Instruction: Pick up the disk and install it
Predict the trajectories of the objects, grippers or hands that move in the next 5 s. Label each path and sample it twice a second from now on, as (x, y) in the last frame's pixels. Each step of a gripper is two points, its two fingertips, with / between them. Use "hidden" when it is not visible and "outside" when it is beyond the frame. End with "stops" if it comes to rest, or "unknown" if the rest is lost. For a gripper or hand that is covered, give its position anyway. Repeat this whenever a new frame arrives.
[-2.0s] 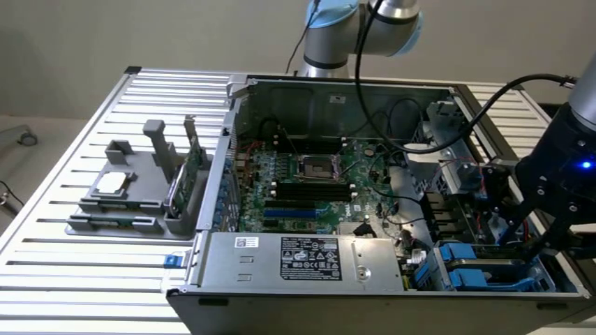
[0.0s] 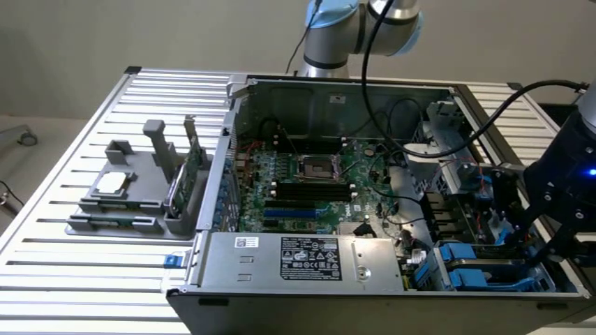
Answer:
gripper: (533, 259)/(512, 245) (533, 261)/(512, 246) (533, 261)/(512, 246) (531, 259)/(511, 244) (531, 260)/(512, 244) (531, 261)/(512, 244) (530, 260)/(512, 244) (530, 259)/(512, 243) (530, 258)/(513, 242) (530, 258)/(513, 241) (524, 251)/(518, 246)

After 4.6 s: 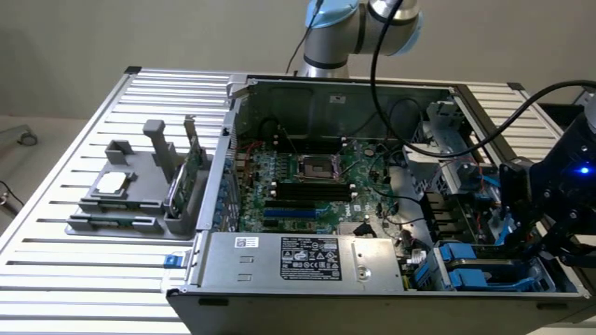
gripper: (530, 257)/(513, 241) (523, 251)/(518, 246) (523, 251)/(518, 246) (523, 248)/(517, 243) (520, 245)/(515, 240) (520, 243)/(514, 238) (519, 244)/(514, 239) (519, 247)/(514, 242) (516, 250)/(511, 245) (512, 251)/(507, 246) (506, 252)/(502, 246)

